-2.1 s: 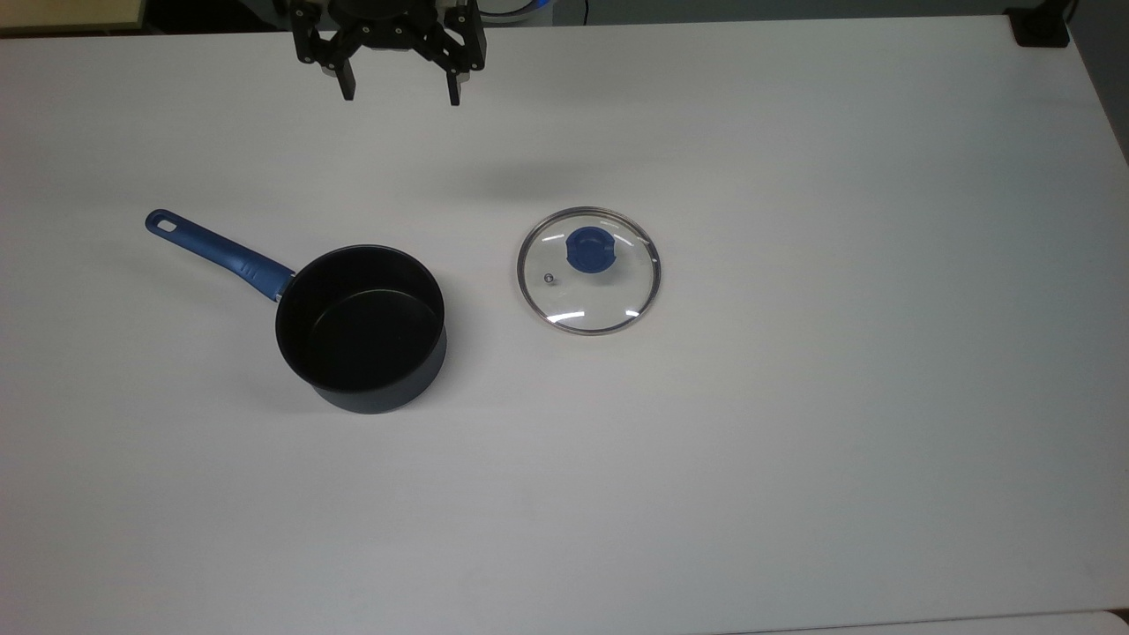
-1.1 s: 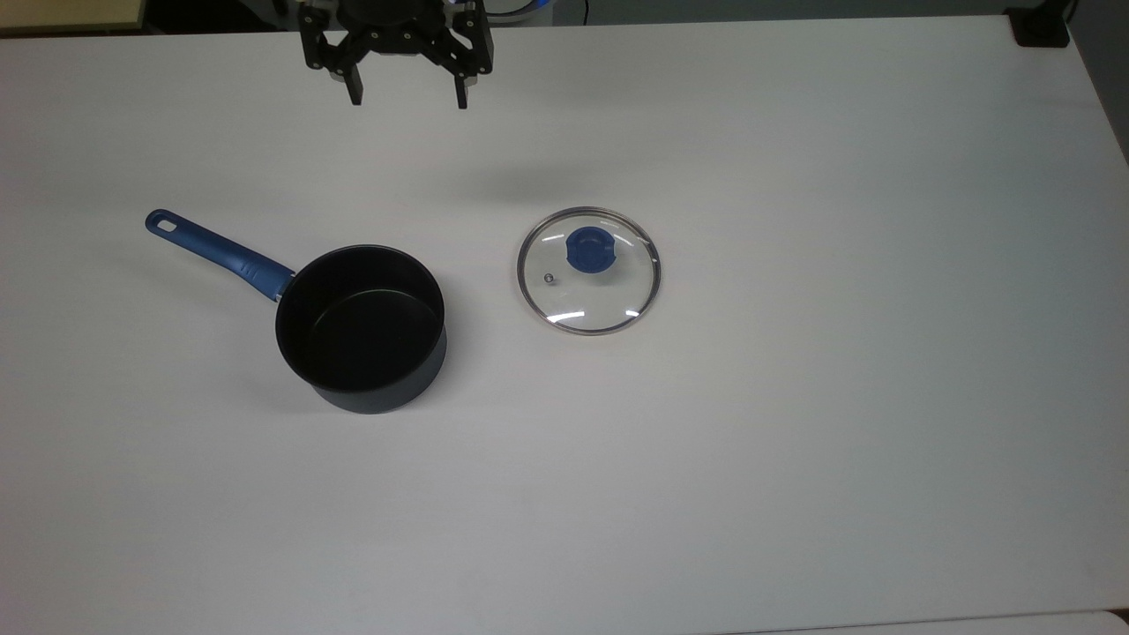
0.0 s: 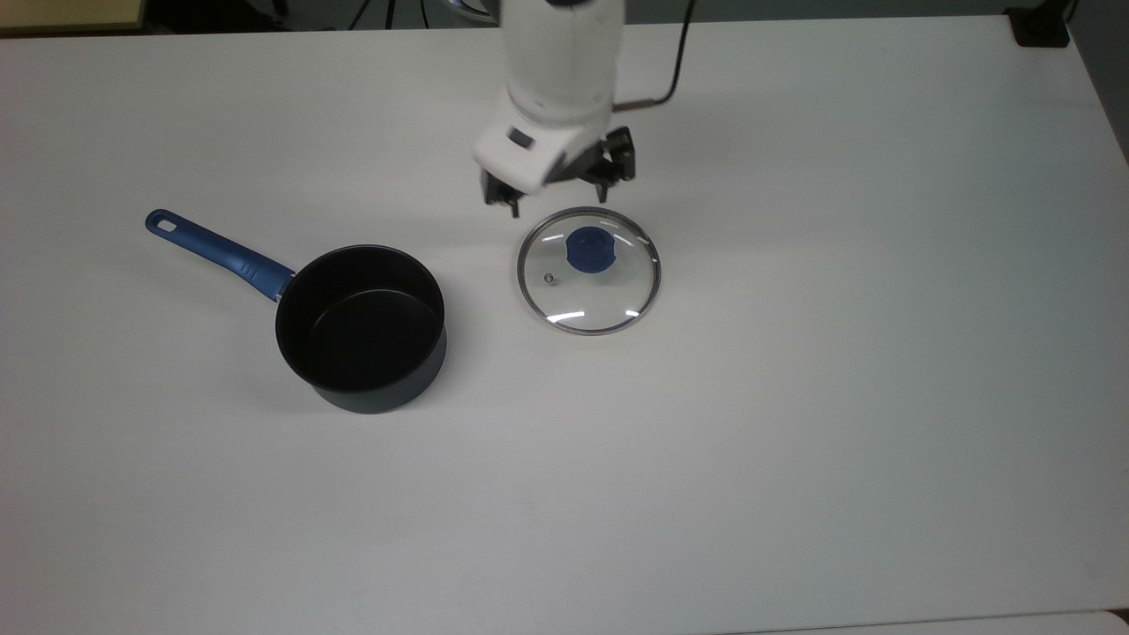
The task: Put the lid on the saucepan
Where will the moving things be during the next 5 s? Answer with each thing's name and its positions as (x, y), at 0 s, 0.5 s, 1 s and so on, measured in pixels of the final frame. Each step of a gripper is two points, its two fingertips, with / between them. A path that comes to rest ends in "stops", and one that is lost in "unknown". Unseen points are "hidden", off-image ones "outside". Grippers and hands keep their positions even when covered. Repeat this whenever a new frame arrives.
glass lid with blue knob: (589, 270) (589, 270) (589, 270) (590, 270) (590, 273) (583, 277) (580, 276) (575, 271) (570, 265) (569, 261) (555, 251)
black two-finger gripper: (515, 217)/(603, 201) (549, 246)/(632, 228) (560, 260)/(632, 245) (565, 265)/(625, 253) (563, 268)/(621, 257) (557, 276)/(615, 265) (558, 279)/(614, 267) (554, 273)/(607, 260) (550, 268)/(602, 253) (549, 264)/(600, 248) (533, 252)/(587, 237)

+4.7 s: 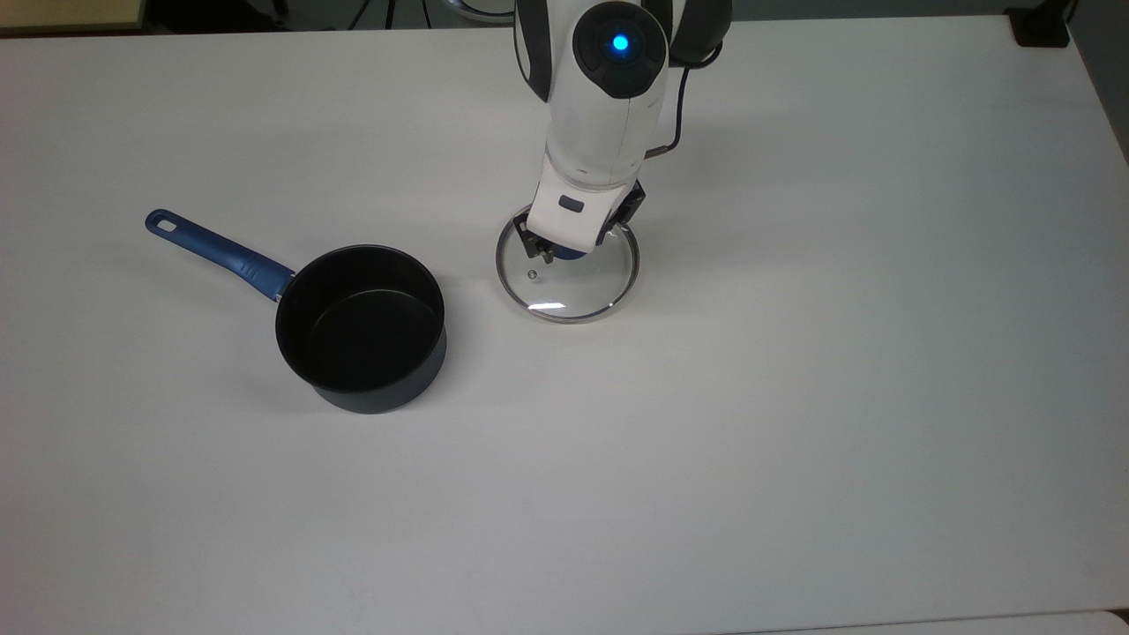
glass lid with blue knob: (568, 259) (548, 247) (526, 236) (487, 235) (451, 257) (403, 283) (375, 311) (371, 319) (371, 325) (363, 327) (357, 326)
black two-finger gripper: (549, 263)/(600, 247) (525, 246)/(580, 232) (499, 231)/(560, 219) (456, 227)/(521, 218) (417, 247)/(484, 241) (366, 264)/(436, 260) (338, 292)/(408, 283) (334, 305)/(403, 293) (334, 314)/(404, 303) (329, 316)/(398, 305) (324, 316)/(393, 302)

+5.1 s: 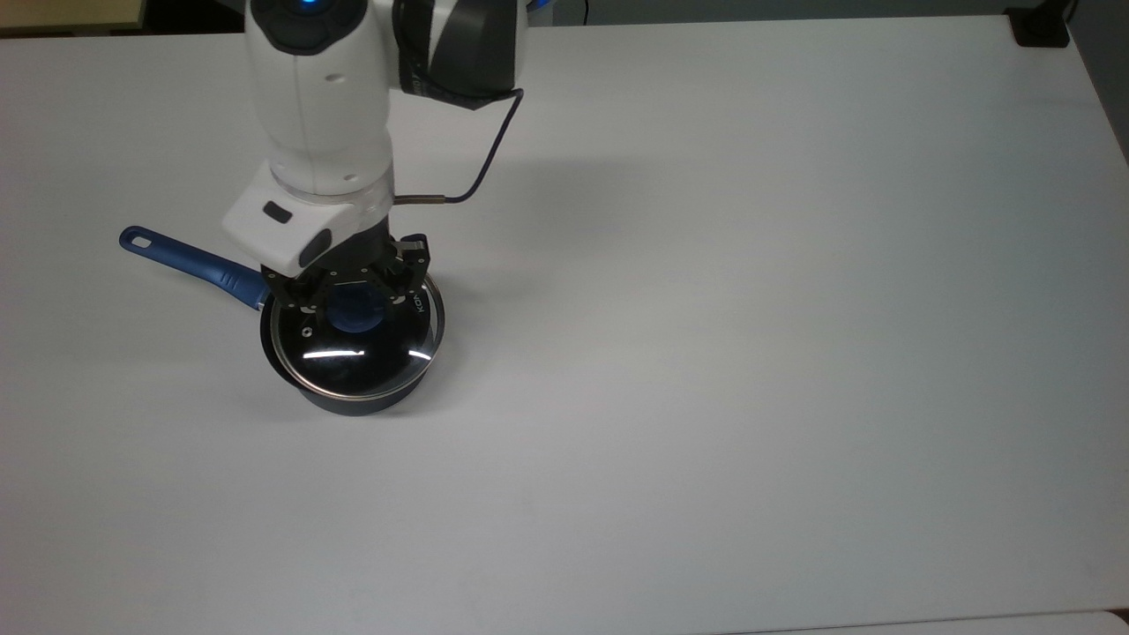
glass lid with blue knob: (356, 326) (322, 320) (322, 318) (324, 317) (328, 317) (335, 317) (335, 317) (321, 322) (321, 323) (336, 321) (342, 318)
black two-finger gripper: (323, 316)/(392, 302) (280, 309)/(351, 291) (282, 310)/(351, 290) (286, 310)/(355, 289) (289, 310)/(360, 289) (291, 312)/(370, 287) (290, 311)/(368, 286) (271, 321)/(356, 296) (271, 323)/(358, 298) (286, 323)/(373, 297) (288, 322)/(374, 296)

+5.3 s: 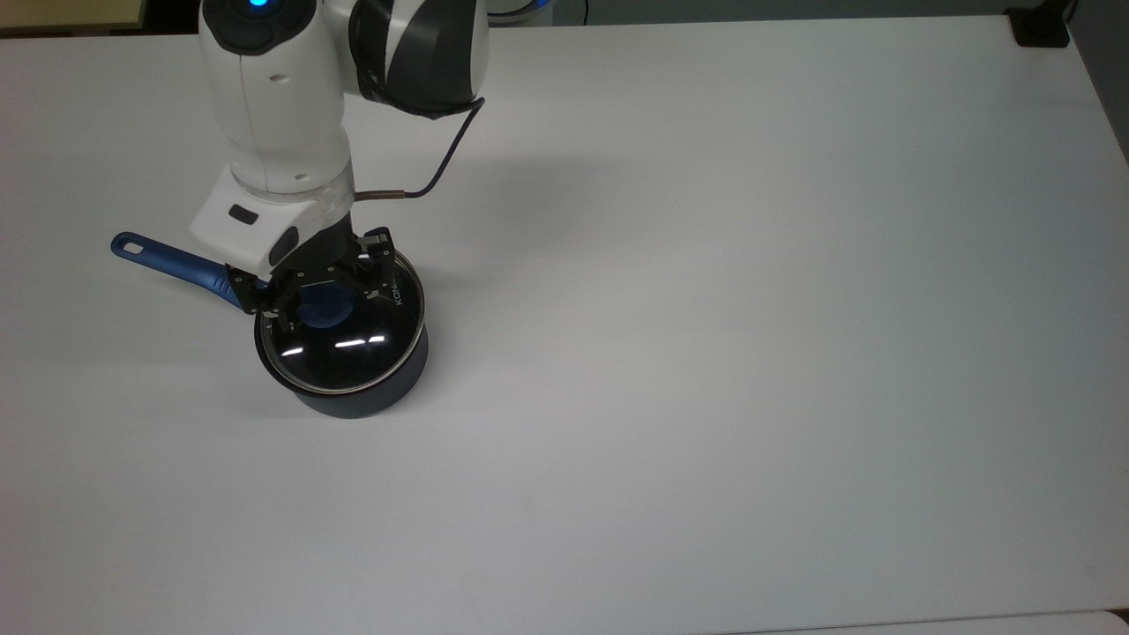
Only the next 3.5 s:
black two-finger gripper: (282, 321)/(367, 296) (280, 320)/(364, 295) (283, 321)/(367, 295) (279, 323)/(368, 297) (274, 319)/(373, 295) (265, 277)/(376, 267) (277, 178)/(387, 178) (317, 113)/(427, 109)

